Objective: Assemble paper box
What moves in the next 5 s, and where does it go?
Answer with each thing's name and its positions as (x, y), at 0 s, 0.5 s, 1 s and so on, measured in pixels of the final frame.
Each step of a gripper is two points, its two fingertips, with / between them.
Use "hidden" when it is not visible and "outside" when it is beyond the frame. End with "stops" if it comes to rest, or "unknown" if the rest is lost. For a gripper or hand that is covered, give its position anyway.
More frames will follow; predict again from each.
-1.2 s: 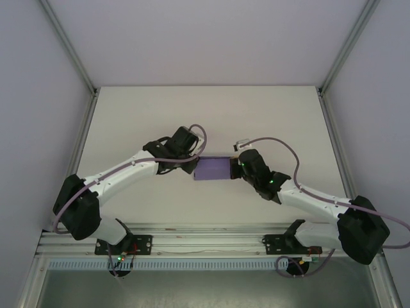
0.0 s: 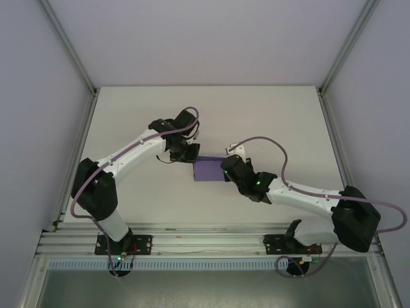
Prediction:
purple paper box: (213, 169) (213, 170) (215, 170) (215, 170) (217, 172) (218, 175) (217, 175) stops
robot's left gripper: (195, 161)/(195, 161) (196, 163)/(196, 163) (198, 161)/(198, 161) (198, 161)/(199, 161) (194, 163)/(201, 165) (183, 165)/(203, 175) (184, 159)/(206, 166) (189, 169)/(202, 170) (198, 172)/(204, 173) (201, 171)/(203, 171) (198, 171)/(200, 171)
robot's right gripper: (227, 161)/(227, 161) (228, 163)/(228, 163) (224, 170)/(237, 164) (233, 153)/(247, 152) (231, 160)/(240, 160) (231, 160)/(239, 160) (229, 158)/(235, 159) (230, 160)/(235, 160) (230, 162)/(234, 162) (232, 161)/(232, 161) (230, 162)/(230, 162)

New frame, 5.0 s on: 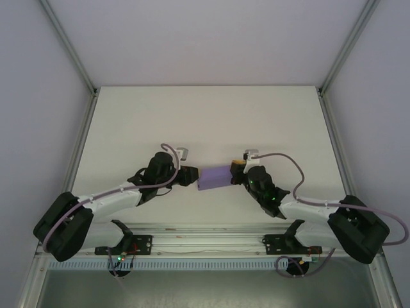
purple paper box: (216, 178) (215, 180) (215, 180) (215, 180) (215, 173) hidden (217, 161) (217, 167) stops
robot's left gripper: (197, 171)/(200, 172) (185, 156)/(204, 158) (168, 144)/(190, 144) (155, 150)/(177, 147) (152, 156)/(174, 152) (152, 156)/(174, 153) (151, 156)/(173, 152) (151, 156)/(173, 152) (136, 147)/(159, 141) (107, 145)/(130, 137) (111, 146)/(133, 140)
robot's right gripper: (230, 162)/(230, 162) (226, 163)/(236, 160) (213, 178)/(224, 155) (217, 182)/(216, 159) (216, 179)/(214, 164) (218, 158)/(217, 144) (219, 168)/(217, 149) (220, 180)/(220, 157) (227, 150)/(244, 130) (274, 138)/(298, 139) (279, 141)/(301, 144)

